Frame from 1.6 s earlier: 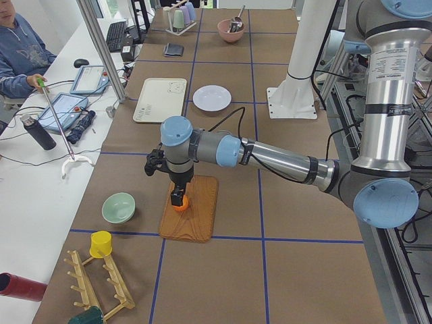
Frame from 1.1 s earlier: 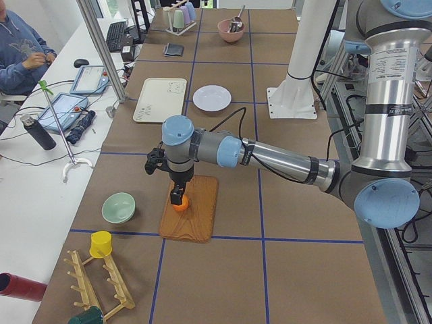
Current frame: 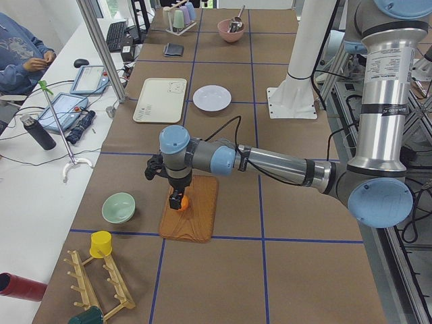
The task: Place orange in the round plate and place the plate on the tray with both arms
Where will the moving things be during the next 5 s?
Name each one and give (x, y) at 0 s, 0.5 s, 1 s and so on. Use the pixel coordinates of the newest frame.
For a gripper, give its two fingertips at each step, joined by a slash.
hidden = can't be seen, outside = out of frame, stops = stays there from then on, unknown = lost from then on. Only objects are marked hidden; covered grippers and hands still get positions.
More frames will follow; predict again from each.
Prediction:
orange: (180, 202) (180, 202) (180, 202) (180, 202) (180, 202) (180, 202) (180, 202) (181, 195) (183, 185) (191, 146) (199, 106)
robot's left gripper: (177, 203)/(184, 183) (177, 201)/(183, 182) (173, 206)/(180, 188) (173, 207)/(180, 189) (174, 209)/(180, 192) (175, 209)/(181, 192) (175, 213)/(181, 195) (176, 209)/(181, 194) (178, 191)/(181, 178) (178, 146)/(179, 134) (197, 111)/(196, 102)

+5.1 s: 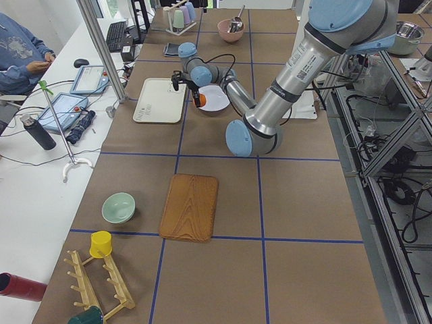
orange: (200, 101) (206, 93) (209, 92) (210, 94) (211, 97) (210, 97) (210, 98) hidden hidden hidden hidden
robot's left gripper: (198, 107)/(197, 98) (206, 95)/(204, 87) (211, 99)/(209, 92) (210, 101)/(208, 94) (210, 102)/(209, 94) (210, 101)/(208, 93) (205, 100)/(204, 90) (198, 112)/(197, 99) (184, 128)/(185, 114) (175, 140)/(177, 125) (174, 140)/(177, 125)
robot's right gripper: (205, 12)/(202, 7) (206, 13)/(202, 8) (206, 13)/(202, 8) (206, 13)/(202, 8) (206, 13)/(202, 8) (206, 14)/(202, 9) (203, 18)/(200, 12) (198, 33)/(197, 27) (203, 54)/(204, 50) (212, 71)/(214, 69) (212, 75)/(215, 78)

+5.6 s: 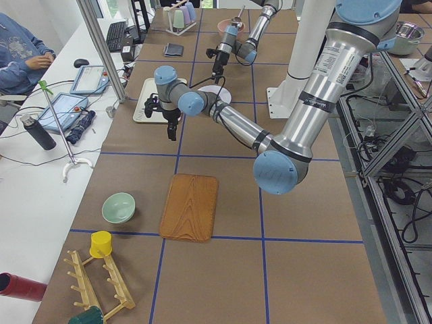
robot's left gripper: (174, 140)/(176, 125) (173, 139)/(175, 124) (173, 139)/(175, 124) (173, 138)/(175, 123) (173, 137)/(175, 122) (173, 137)/(175, 122) (173, 136)/(175, 121) (173, 136)/(175, 121) (174, 134)/(176, 119) (174, 131)/(176, 116) (172, 128)/(174, 113)
robot's right gripper: (213, 80)/(217, 83) (214, 82)/(217, 86) (214, 85)/(218, 88) (215, 86)/(218, 89) (215, 88)/(217, 90) (216, 89)/(216, 89) (215, 87)/(215, 87) (214, 85)/(214, 85) (209, 80)/(209, 80) (195, 75)/(195, 76) (182, 79)/(182, 80)

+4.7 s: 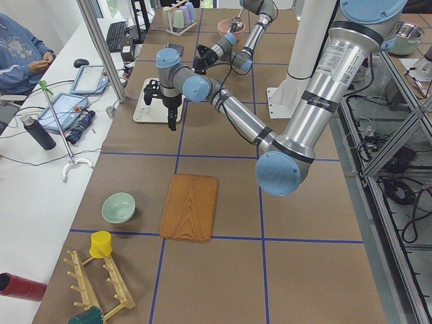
robot's left gripper: (173, 130)/(175, 114) (172, 128)/(174, 113) (173, 129)/(174, 113) (172, 128)/(174, 113) (173, 128)/(174, 113) (173, 129)/(174, 113) (172, 129)/(174, 113) (172, 129)/(174, 114) (167, 138)/(173, 123) (157, 164)/(168, 148) (166, 182)/(177, 165)
robot's right gripper: (189, 76)/(189, 77) (179, 81)/(180, 81) (176, 86)/(176, 86) (174, 86)/(175, 86) (176, 80)/(183, 87) (191, 72)/(198, 81) (195, 66)/(199, 70) (184, 50)/(185, 48) (184, 27)/(182, 22) (193, 11)/(190, 4) (200, 3)/outside

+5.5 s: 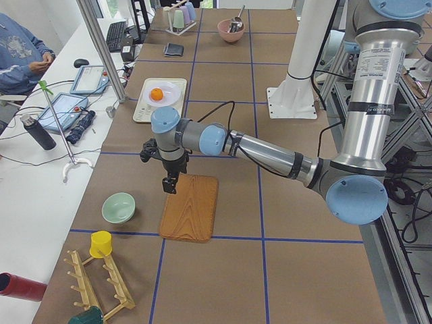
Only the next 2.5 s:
robot's right gripper: (202, 0)/outside (203, 0)/outside (205, 1)/outside (207, 3)/outside stops

